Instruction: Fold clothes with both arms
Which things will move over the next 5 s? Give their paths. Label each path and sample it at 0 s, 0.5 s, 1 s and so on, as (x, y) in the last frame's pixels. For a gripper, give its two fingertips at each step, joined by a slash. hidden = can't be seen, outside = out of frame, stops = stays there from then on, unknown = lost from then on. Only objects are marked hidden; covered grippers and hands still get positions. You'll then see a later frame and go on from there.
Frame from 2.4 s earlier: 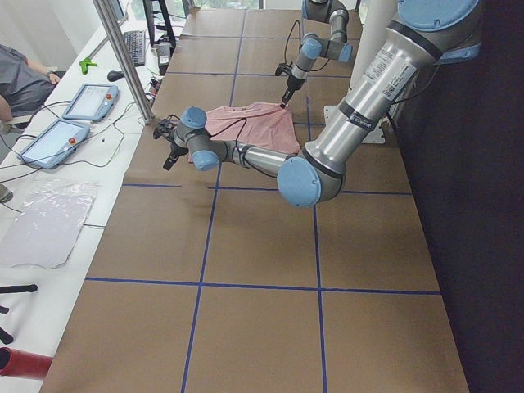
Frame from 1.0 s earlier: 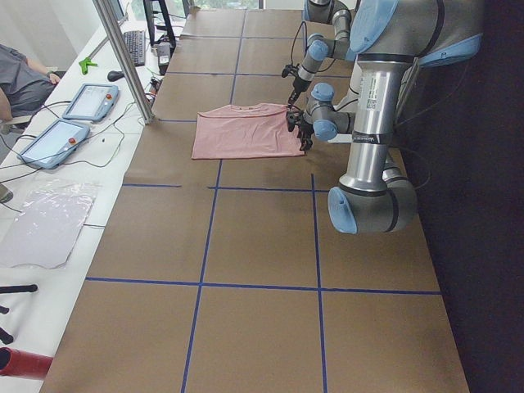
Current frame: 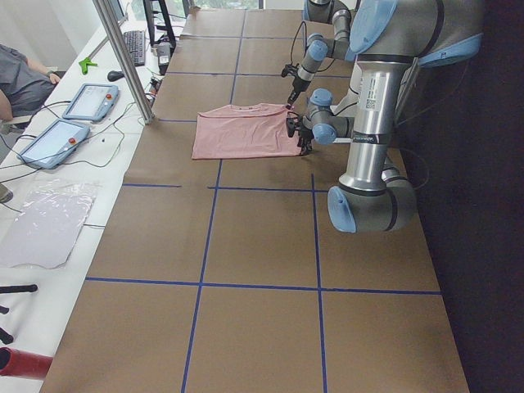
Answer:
pink shirt: (246, 132) (246, 132) (247, 132) (247, 131) (262, 124) (266, 122) (264, 124) stops
robot's left gripper: (301, 156)/(299, 146) (300, 153)/(299, 148) (300, 151)/(300, 150) (301, 145)/(301, 145) (310, 121)/(310, 121) (313, 102)/(313, 102) (287, 110)/(287, 110) (262, 119)/(262, 119) (221, 141)/(223, 135) (204, 143)/(211, 129) (205, 137)/(215, 123)
robot's right gripper: (288, 109)/(288, 109) (288, 109)/(288, 109) (288, 109)/(288, 109) (288, 108)/(288, 108) (297, 87)/(297, 86) (303, 77)/(304, 76) (286, 83)/(287, 83) (267, 89)/(267, 88) (229, 104)/(233, 99) (213, 97)/(218, 87) (216, 73)/(219, 64)

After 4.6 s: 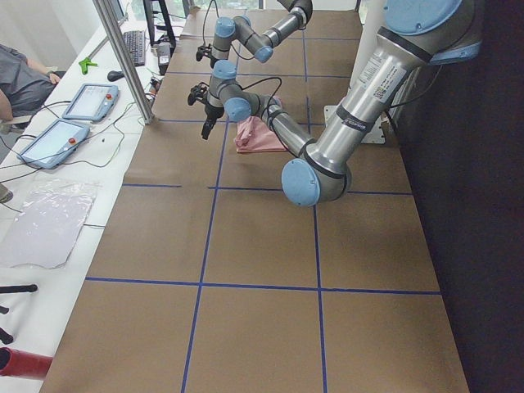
robot's left gripper: (205, 140)/(212, 126) (202, 139)/(214, 125) (175, 171)/(195, 158) (177, 226)/(201, 208) (200, 280)/(217, 255) (226, 292)/(239, 263) (226, 291)/(238, 262) (223, 291)/(235, 261) (222, 289)/(233, 260) stops
robot's right gripper: (213, 94)/(218, 84) (219, 63)/(220, 53) (232, 25)/(230, 17) (258, 11)/(256, 4) (273, 9)/(273, 3) stops

